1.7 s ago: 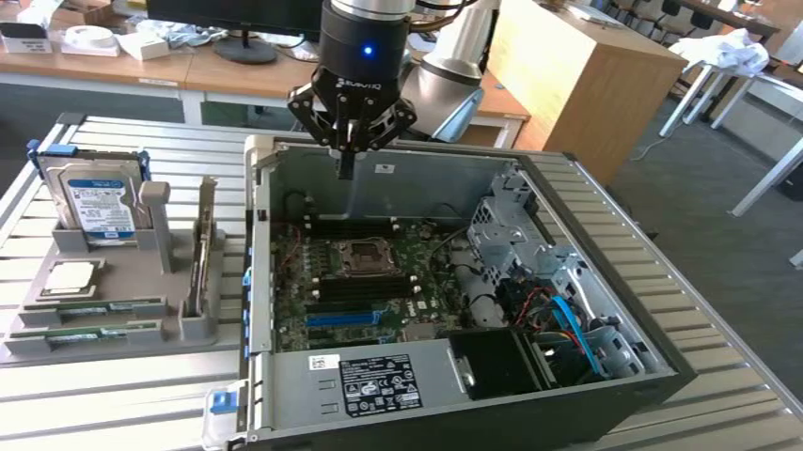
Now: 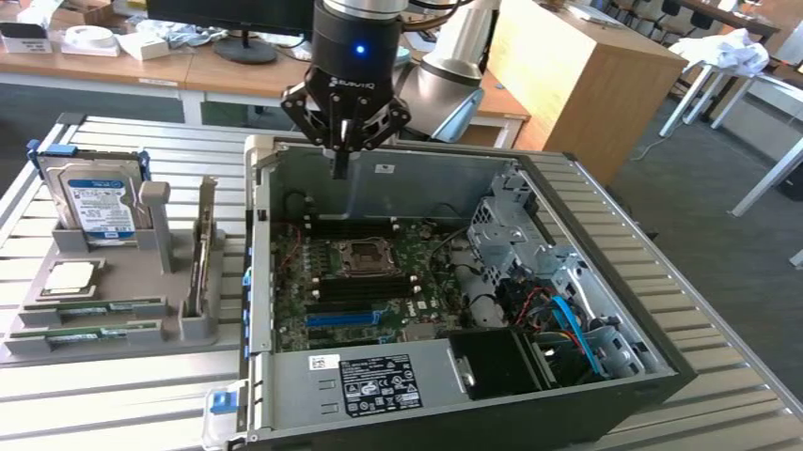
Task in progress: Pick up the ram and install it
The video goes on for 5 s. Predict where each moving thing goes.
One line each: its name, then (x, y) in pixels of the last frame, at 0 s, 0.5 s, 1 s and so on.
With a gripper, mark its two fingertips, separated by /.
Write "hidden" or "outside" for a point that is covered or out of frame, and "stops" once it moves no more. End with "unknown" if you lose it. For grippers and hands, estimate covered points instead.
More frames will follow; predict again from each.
gripper: (338, 175)/(338, 175) (337, 175)/(337, 175) (336, 175)/(336, 175) (335, 175)/(335, 175) (333, 175)/(333, 175) (329, 175)/(329, 175) (326, 174)/(326, 174) (323, 174)/(323, 174) stops

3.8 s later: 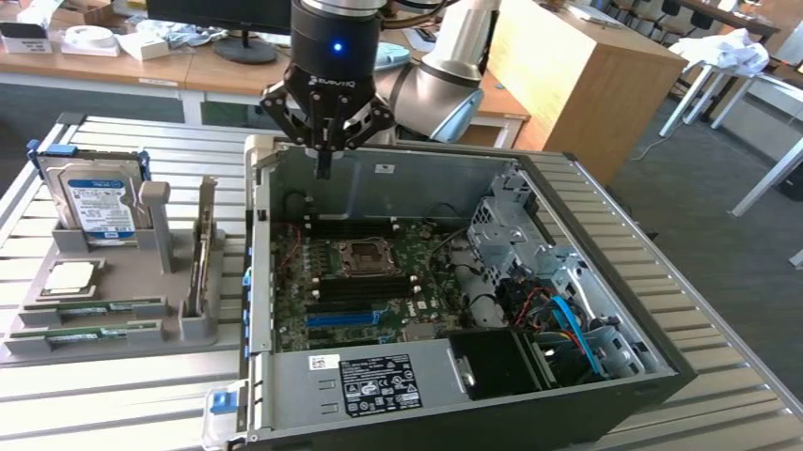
gripper: (322, 174)/(322, 174) (321, 174)/(321, 174) (319, 174)/(319, 174) (318, 174)/(318, 174) (314, 174)/(314, 174) (311, 174)/(311, 174) (310, 174)/(309, 174) (308, 174)/(308, 174) (305, 174)/(304, 174) (300, 174)/(300, 174) (296, 174)/(296, 174)

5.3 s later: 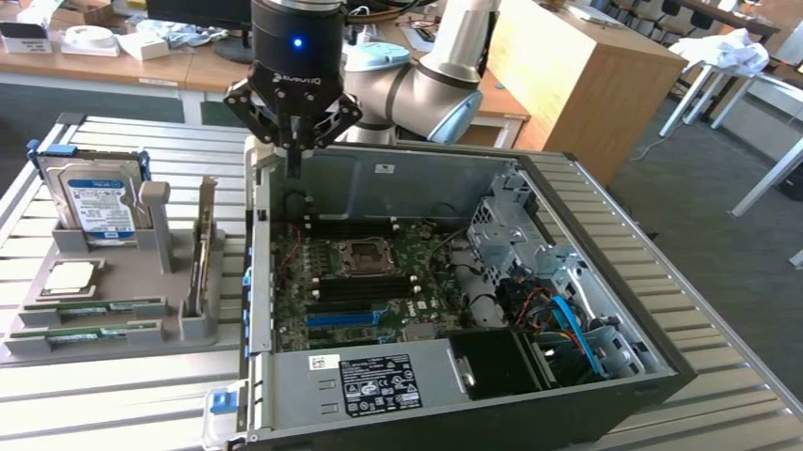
gripper: (293, 174)/(293, 174) (289, 174)/(289, 174) (284, 173)/(284, 173) (279, 173)/(279, 173) (274, 173)/(273, 173) (269, 173)/(268, 173) (263, 173)/(263, 173) (256, 173)/(256, 173) (248, 172)/(247, 172) (238, 172)/(238, 172) (230, 172)/(229, 172)

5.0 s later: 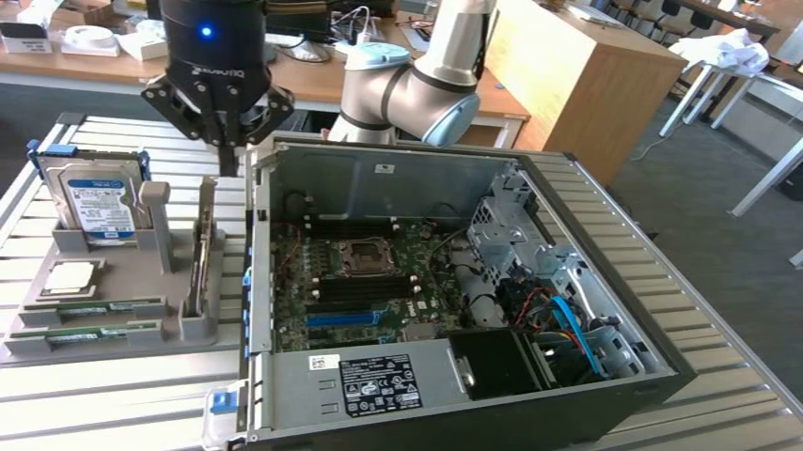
gripper: (230, 172)/(229, 172) (220, 171)/(220, 171) (211, 171)/(211, 171) (203, 171)/(203, 171) (195, 171)/(195, 171) (187, 170)/(187, 170) (179, 170)/(179, 170) (171, 170)/(171, 170) (162, 170)/(162, 170) (151, 169)/(151, 169) (140, 169)/(140, 169)

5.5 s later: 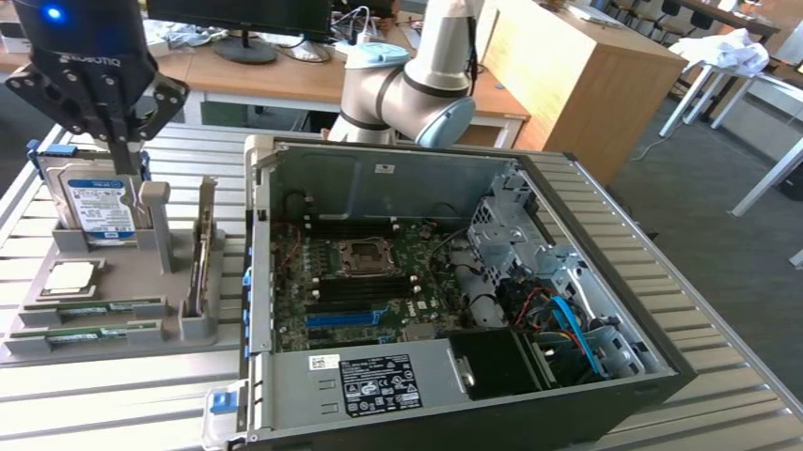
gripper: (130, 169)/(129, 169) (120, 169)/(120, 169) (110, 169)/(110, 169) (101, 169)/(100, 169) (91, 169)/(91, 169) (82, 169)/(81, 169) (72, 169)/(72, 169) (63, 170)/(63, 170) (54, 170)/(54, 170) (48, 170)/(48, 170) (48, 170)/(48, 170)

